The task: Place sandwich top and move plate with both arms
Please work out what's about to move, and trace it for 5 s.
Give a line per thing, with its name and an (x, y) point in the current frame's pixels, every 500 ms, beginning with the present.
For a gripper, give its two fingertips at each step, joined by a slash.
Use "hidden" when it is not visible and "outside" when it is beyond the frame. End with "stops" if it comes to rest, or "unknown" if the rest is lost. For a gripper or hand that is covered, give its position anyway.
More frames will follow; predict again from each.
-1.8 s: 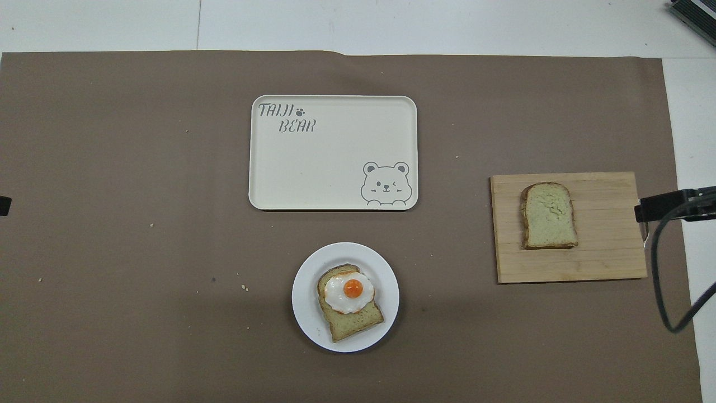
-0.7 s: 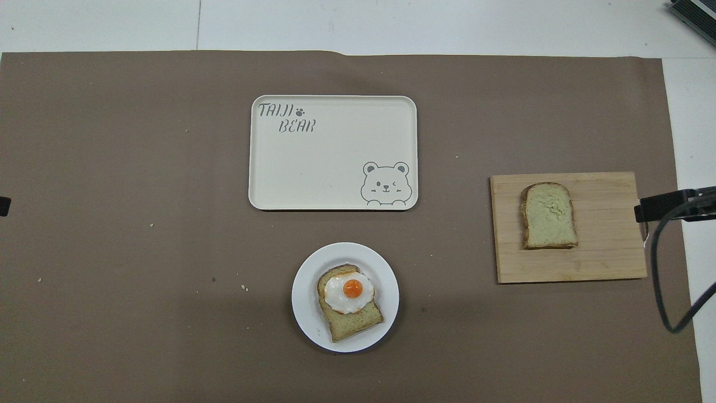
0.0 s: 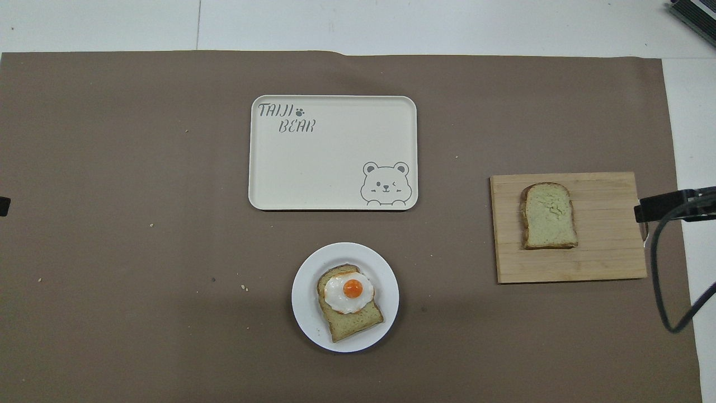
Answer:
robot's right gripper: (709, 209)/(641, 213) (709, 209)/(641, 213) (709, 209)/(641, 213) (709, 209)/(641, 213) (709, 209)/(641, 213) (709, 209)/(641, 213) (709, 209)/(641, 213) (709, 209)/(641, 213) outside/(650, 214) (696, 204)/(635, 204) (639, 193)/(592, 195)

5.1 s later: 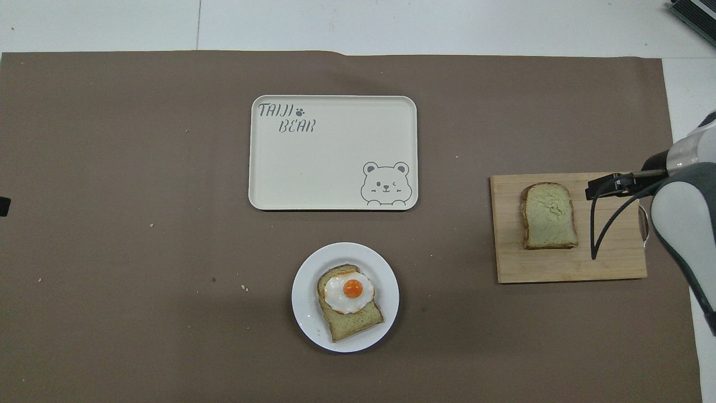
plain bread slice: (549, 216) (549, 216) (549, 216) (549, 216) (549, 216) (547, 215) (543, 212) (524, 224) (440, 234) (378, 245) (343, 274)
robot's right gripper: (635, 192)/(589, 194) (615, 208)/(576, 209) (591, 215)/(556, 216) (578, 216)/(561, 217) (569, 216)/(568, 216) (570, 215)/(569, 215) (564, 214)/(563, 214) (531, 227)/(529, 227) (462, 230)/(460, 230) (389, 246)/(387, 246) (362, 274)/(360, 274)

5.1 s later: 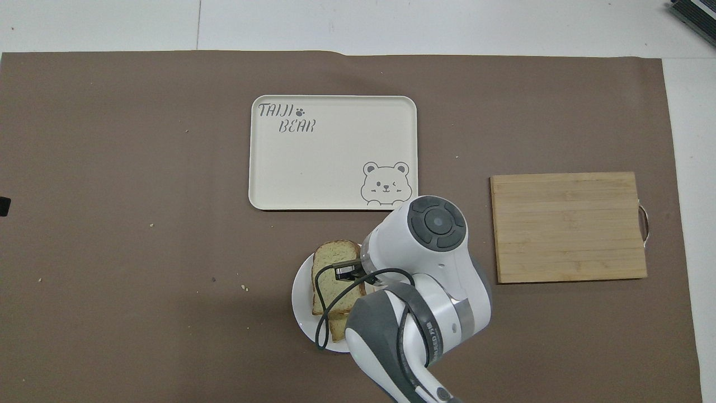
robot's left gripper: (1, 207)/outside (1, 207)/outside (2, 207)/outside (2, 207)/outside (41, 225)/outside (160, 234)/(120, 230) (242, 266)/(212, 266) (292, 292)/(270, 292) (296, 299)/(278, 299) (303, 303)/(288, 302) (307, 305)/(295, 305)
robot's right gripper: (359, 277)/(358, 277) (362, 287)/(360, 288) (370, 283)/(366, 283) (405, 257)/(372, 257) (483, 222)/(438, 219) (552, 226)/(504, 218) (619, 216)/(567, 210) (663, 202)/(607, 196) (709, 207)/(644, 200) outside/(662, 215) outside/(659, 212)

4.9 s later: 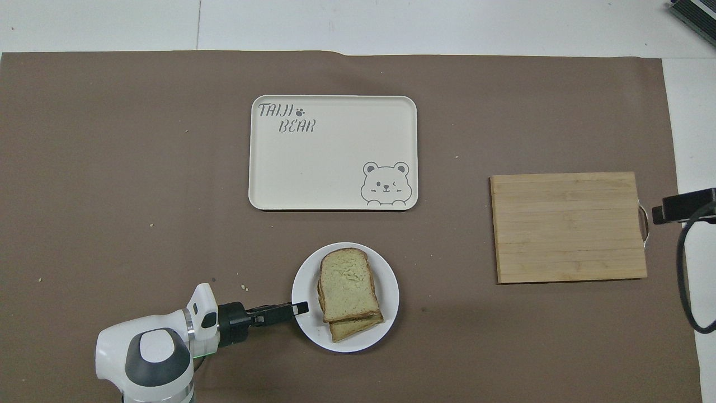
plain bread slice: (348, 285) (348, 285) (348, 286) (354, 294) (352, 285) (344, 257) (335, 221) (327, 185) (324, 164) (328, 156) (332, 152)
round white plate: (345, 297) (345, 297) (345, 297) (348, 298) (346, 290) (340, 263) (332, 228) (323, 192) (319, 172) (322, 163) (327, 159)
toast slice with egg topping: (349, 303) (349, 303) (349, 304) (352, 305) (350, 297) (344, 271) (338, 236) (329, 200) (326, 179) (329, 171) (332, 165)
robot's left gripper: (307, 305)/(294, 305) (315, 309)/(305, 309) (315, 310)/(310, 310) (314, 311)/(313, 311) (311, 306)/(311, 307) (306, 283)/(305, 283) (297, 247)/(297, 247) (293, 214)/(293, 215) (293, 196)/(292, 197) (293, 184)/(293, 184) (299, 179)/(298, 180)
robot's right gripper: outside/(659, 215) outside/(665, 209) outside/(666, 196) outside/(654, 194) (711, 194)/(644, 195) stops

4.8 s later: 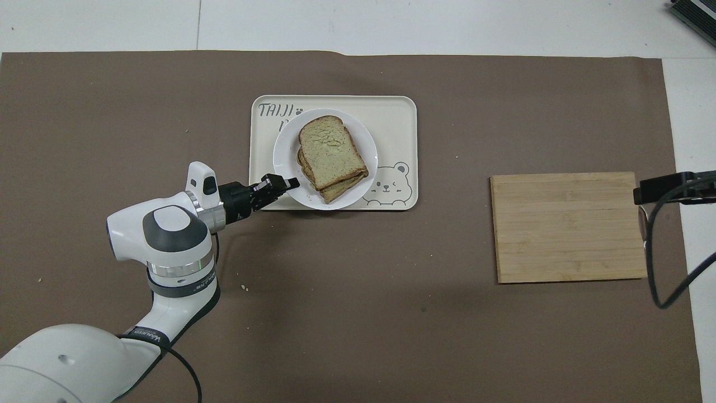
robot's left gripper: (297, 180)/(297, 181) (303, 177)/(302, 178) (307, 176)/(304, 179) (310, 177)/(304, 182) (305, 171)/(294, 177) (283, 164)/(259, 168) (248, 159)/(214, 156) (183, 158)/(145, 142) (104, 162)/(50, 140) (62, 186)/outside (66, 205)/outside

